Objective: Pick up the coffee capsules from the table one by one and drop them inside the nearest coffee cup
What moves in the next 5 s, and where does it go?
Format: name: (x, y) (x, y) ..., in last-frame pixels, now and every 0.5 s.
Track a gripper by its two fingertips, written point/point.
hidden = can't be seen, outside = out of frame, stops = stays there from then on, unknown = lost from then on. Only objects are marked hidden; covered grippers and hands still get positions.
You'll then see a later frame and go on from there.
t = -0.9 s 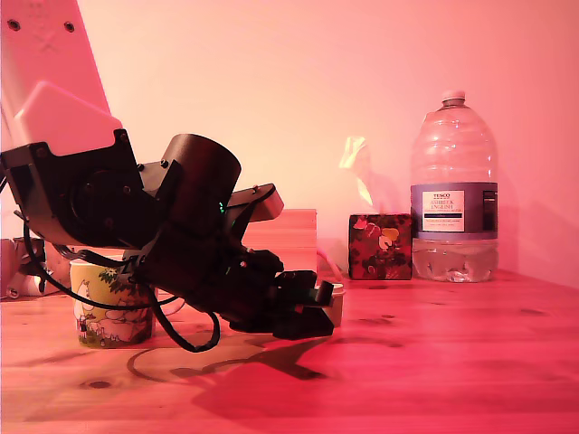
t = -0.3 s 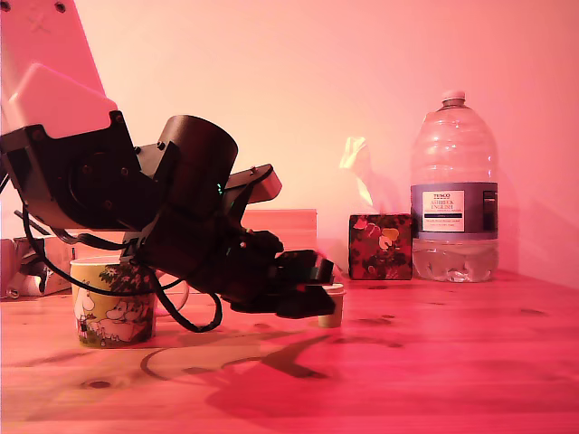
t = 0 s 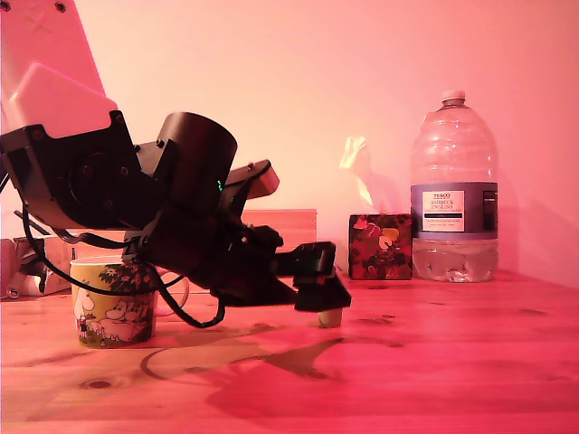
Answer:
small coffee capsule: (330, 306) (330, 306) (330, 306) (330, 306) (331, 306) (334, 306) (336, 296) (327, 237) (260, 186) (163, 191) (100, 213)
black robot gripper: (349, 303)/(298, 302) (356, 303)/(303, 301) (360, 308)/(306, 306) (359, 316)/(310, 314) (348, 316)/(321, 315) (346, 321)/(325, 319) (348, 311)/(326, 309) (338, 252)/(317, 251) (269, 203)/(249, 202) (172, 211)/(151, 209) (112, 232)/(88, 230)

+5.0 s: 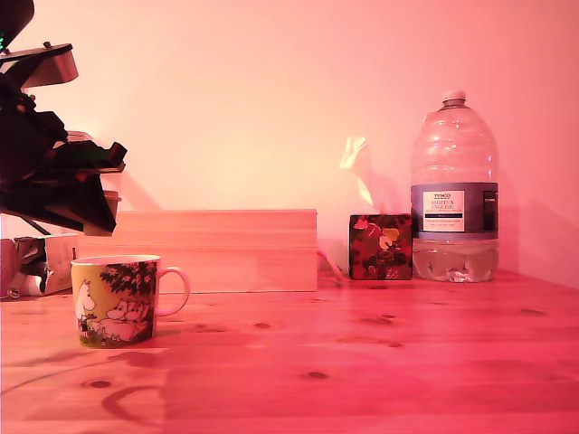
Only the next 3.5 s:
small coffee capsule: (100, 213) (90, 224) (101, 186) (103, 216) (105, 245) hidden hidden hidden
black robot gripper: (112, 232)/(88, 230) (101, 241)/(77, 238) (112, 204)/(89, 205) (113, 233)/(88, 233) (114, 261)/(88, 261) (112, 227)/(90, 227) (109, 178)/(94, 178) (106, 129)/(97, 128)

